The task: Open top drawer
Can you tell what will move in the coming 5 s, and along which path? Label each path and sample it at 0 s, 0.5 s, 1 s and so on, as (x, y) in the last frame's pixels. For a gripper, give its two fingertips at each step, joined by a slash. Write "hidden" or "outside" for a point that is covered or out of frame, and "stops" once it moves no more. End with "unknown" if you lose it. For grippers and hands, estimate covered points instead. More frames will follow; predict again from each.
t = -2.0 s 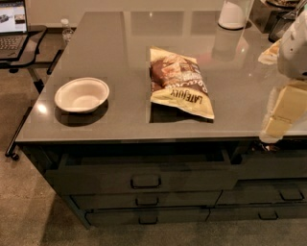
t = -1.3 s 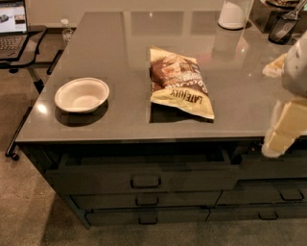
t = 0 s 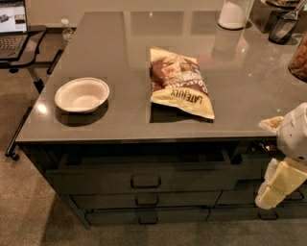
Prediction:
dark gray drawer with metal handle: (144, 161) (144, 161) (144, 161) (144, 161) (144, 161) (144, 161) (144, 161) (144, 161) (144, 161) (144, 162) (144, 167)
white gripper with yellow fingers: (261, 125)/(263, 205) (245, 139)/(247, 219) (227, 152)/(227, 228) (216, 158)/(214, 231) (211, 159)/(208, 228) (206, 160)/(202, 225) (202, 160)/(197, 222) (198, 159)/(193, 219) (195, 156)/(191, 215) (194, 159)/(191, 220) (200, 166)/(198, 231)

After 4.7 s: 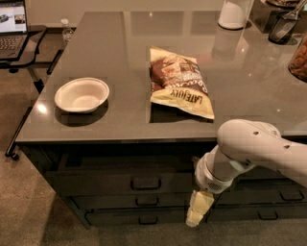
dark gray drawer with metal handle: (144, 162) (144, 170) (144, 172) (144, 172) (144, 172) (144, 172) (144, 172) (144, 173) (144, 179) (144, 186) (145, 189)
white gripper with yellow fingers: (194, 160)/(191, 224) (202, 169)/(201, 235) (205, 171)/(205, 237) (205, 165)/(205, 231) (204, 161)/(204, 228) (202, 165)/(201, 230) (203, 169)/(201, 233) (203, 174)/(201, 232) (202, 183)/(201, 227) (201, 195)/(202, 224) (201, 200)/(203, 223)

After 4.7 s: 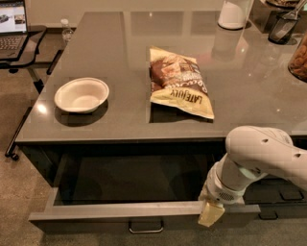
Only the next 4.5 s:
dark gray drawer with metal handle: (144, 188) (145, 189) (145, 190) (145, 191) (145, 191) (145, 196) (145, 200) (144, 206) (144, 214) (144, 219)
white gripper with yellow fingers: (201, 199)/(203, 222) (202, 200)/(204, 224) (203, 201)/(205, 225) (204, 202)/(206, 227) (203, 202)/(205, 226) (206, 209)/(209, 234) (209, 216)/(211, 240) (210, 221)/(213, 244) (214, 229)/(217, 244) (217, 236)/(221, 244)

